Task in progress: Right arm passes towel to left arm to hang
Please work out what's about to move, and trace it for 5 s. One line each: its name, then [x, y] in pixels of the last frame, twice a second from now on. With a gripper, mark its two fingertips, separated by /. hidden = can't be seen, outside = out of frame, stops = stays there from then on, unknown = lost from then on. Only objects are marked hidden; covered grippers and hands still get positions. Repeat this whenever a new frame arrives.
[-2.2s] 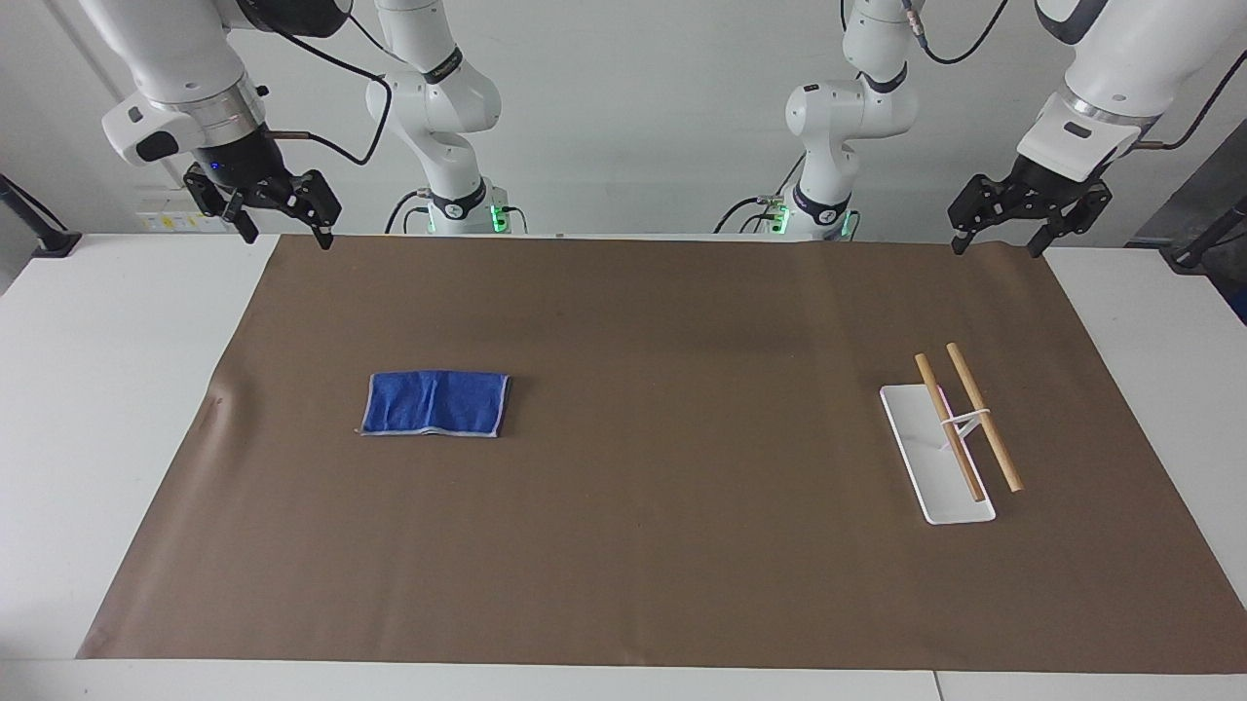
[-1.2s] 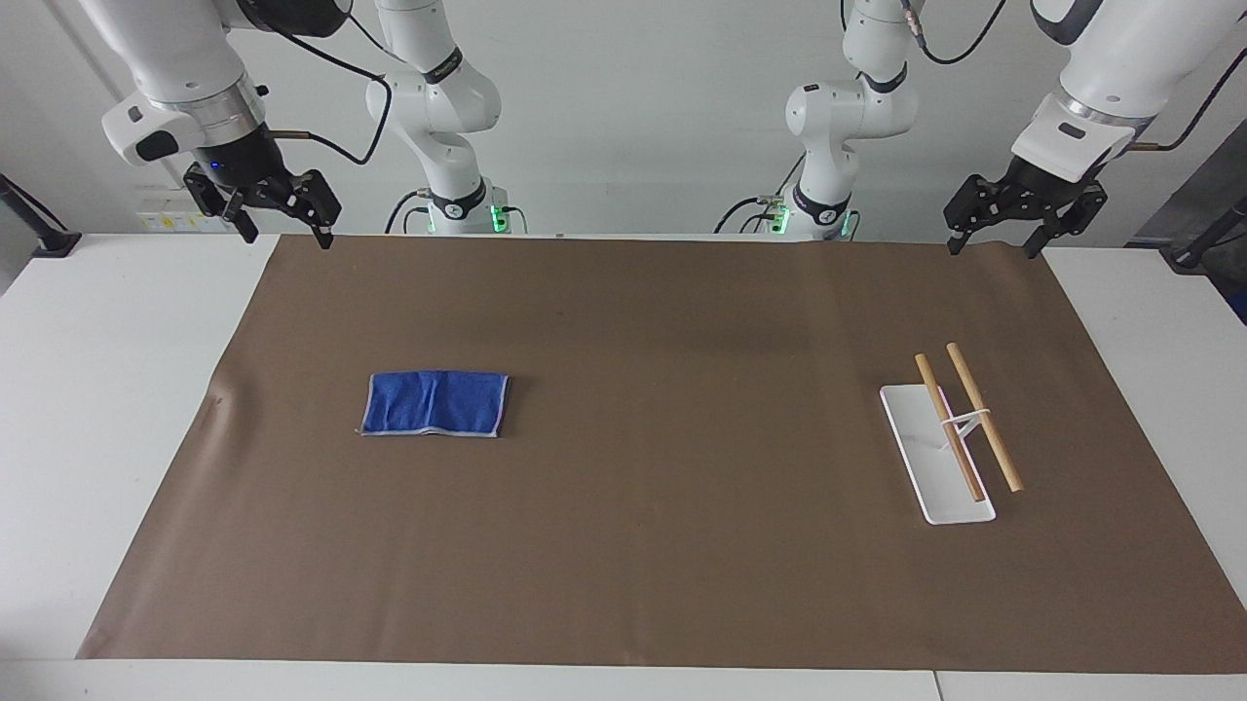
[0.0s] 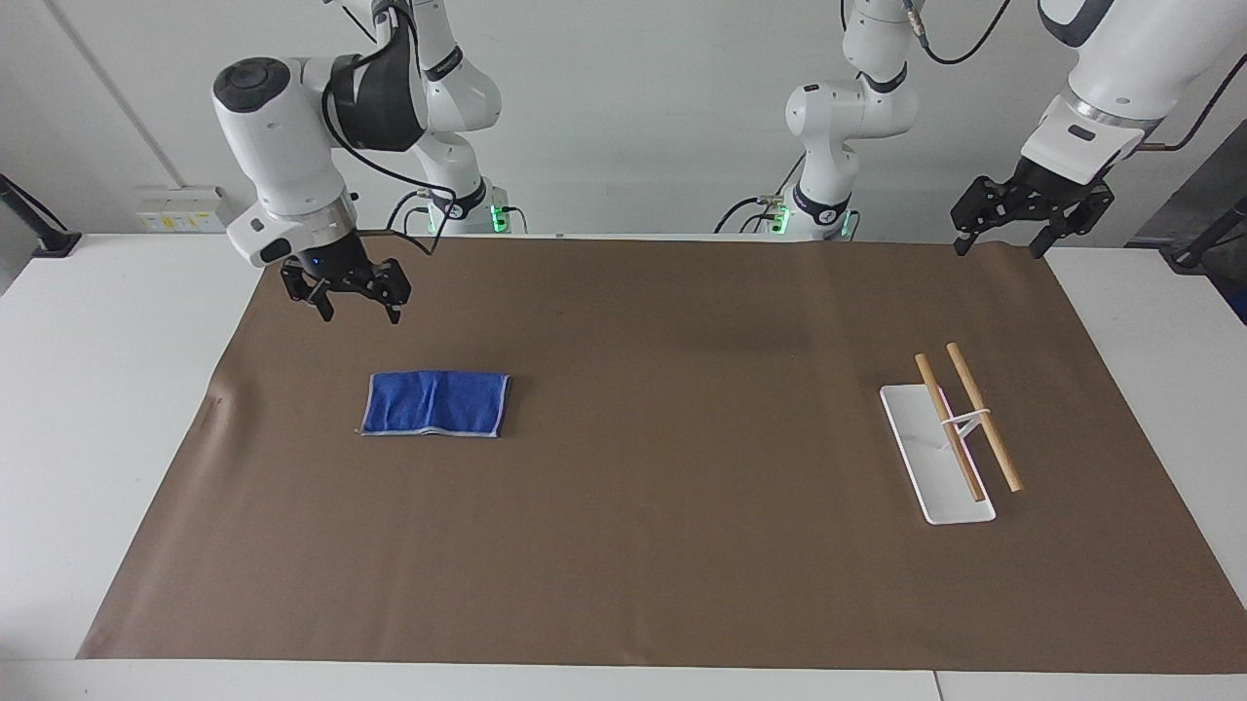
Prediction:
blue towel: [434, 403] [434, 403] [434, 403] [434, 403] [436, 408] [454, 412] [472, 412] [522, 383] [599, 340] [641, 327] [681, 326]
robot's left gripper: [965, 250]/[1035, 251] [965, 250]/[1034, 251] [965, 250]/[1034, 251] [965, 250]/[1034, 251] [965, 250]/[1034, 251] [964, 250]/[1034, 251] [964, 252]/[1034, 254] [929, 288]/[987, 284] [869, 308]/[902, 298] [792, 313]/[810, 302] [730, 321]/[739, 305]
robot's right gripper: [327, 314]/[390, 316] [384, 372]/[439, 373] [399, 391]/[451, 392] [413, 406]/[463, 406] [432, 411]/[444, 411] [436, 411]/[443, 411] [471, 396]/[478, 395] [529, 366]/[535, 364] [605, 332]/[610, 329] [669, 328]/[672, 327] [676, 324]/[679, 322]

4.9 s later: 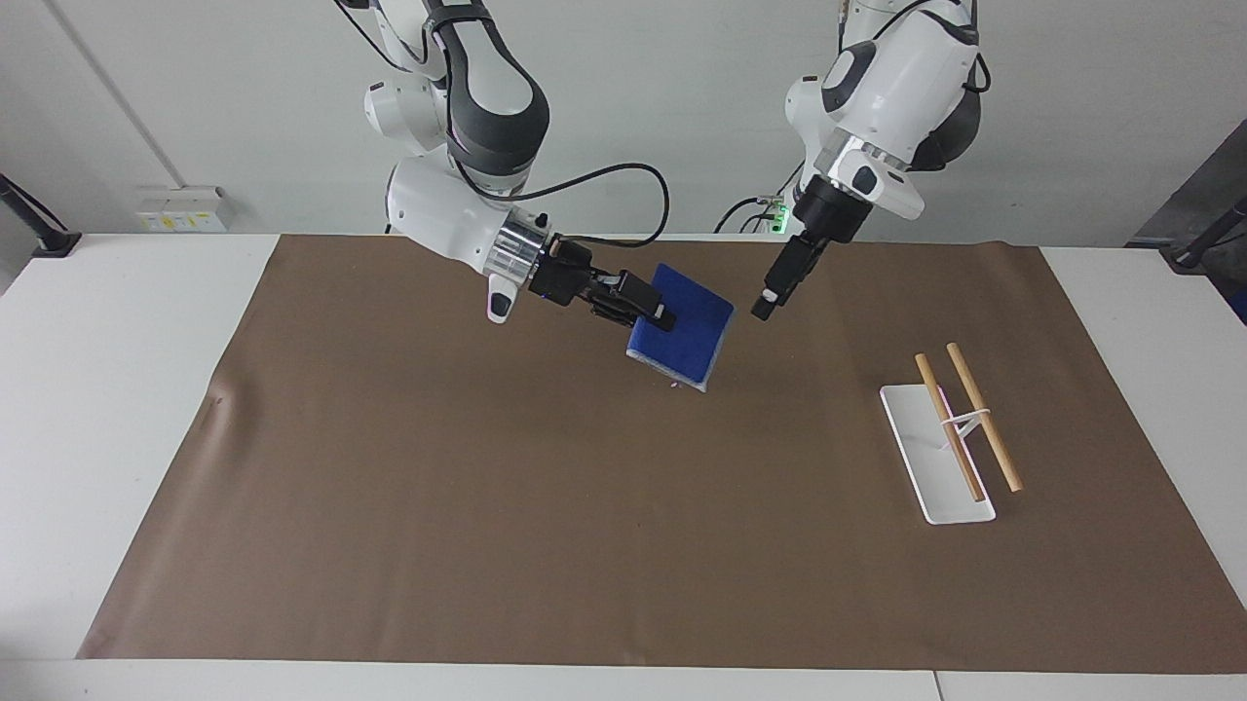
blue towel: [680, 327] [684, 323] [684, 323] [690, 325] [695, 331] [723, 360] [745, 375] [909, 447] [963, 446] [1000, 434] [999, 432]
robot's left gripper: [735, 320]/[745, 305] [715, 330]/[718, 318] [713, 334]/[713, 329] [715, 335]/[715, 335] [720, 338]/[720, 338] [761, 361]/[760, 361] [841, 421]/[841, 421] [944, 441]/[942, 440] [1028, 439]/[1026, 438] [1085, 422]/[1083, 421] [1074, 416]/[1072, 416]
robot's right gripper: [675, 324]/[678, 323] [676, 323]/[679, 322] [675, 325]/[678, 323] [682, 324]/[685, 322] [650, 344]/[672, 333] [549, 381]/[602, 368] [454, 386]/[517, 383] [365, 323]/[431, 329] [277, 246]/[344, 257] [271, 227]/[337, 239] [275, 230]/[341, 242]

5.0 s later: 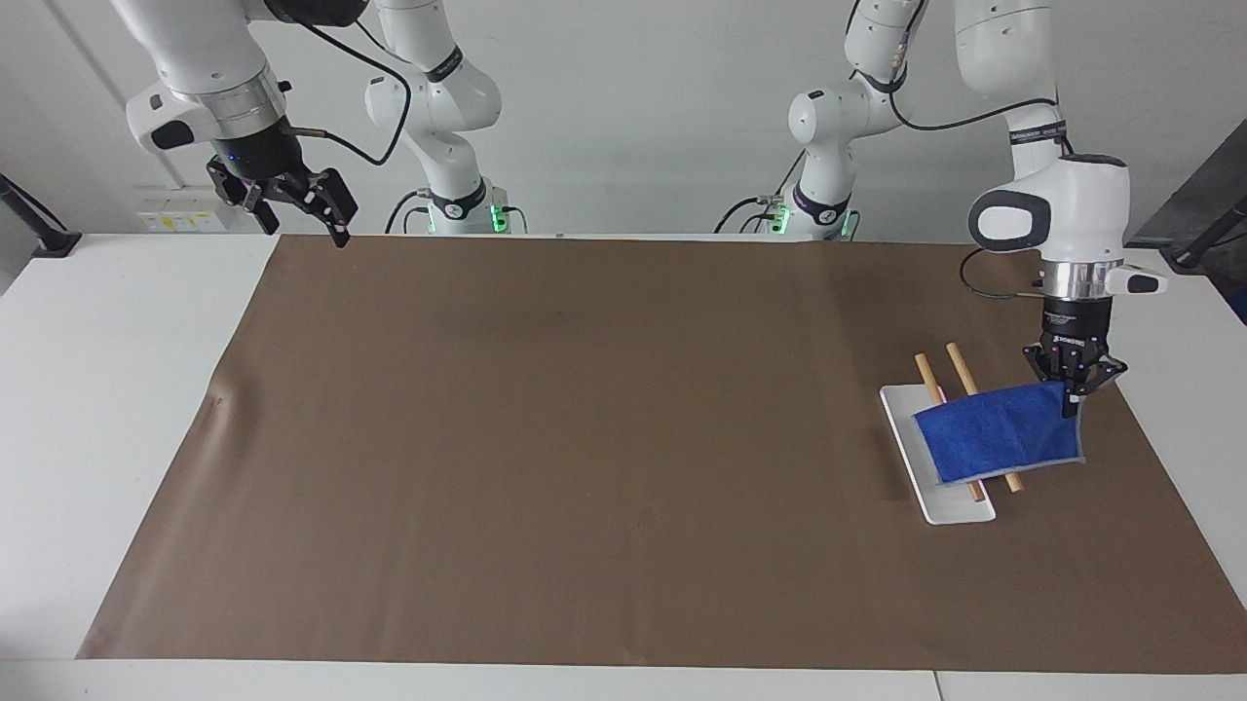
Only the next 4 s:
blue towel: [1000, 432] [978, 439] [967, 442] stops
robot's left gripper: [1074, 416]/[1073, 416] [1093, 419]/[1051, 407] [1097, 418]/[1035, 400] [1026, 419]/[982, 397] [952, 399]/[941, 381] [897, 367]/[943, 361] [933, 313]/[1005, 319] [936, 258]/[1010, 269] [947, 242]/[1019, 251]

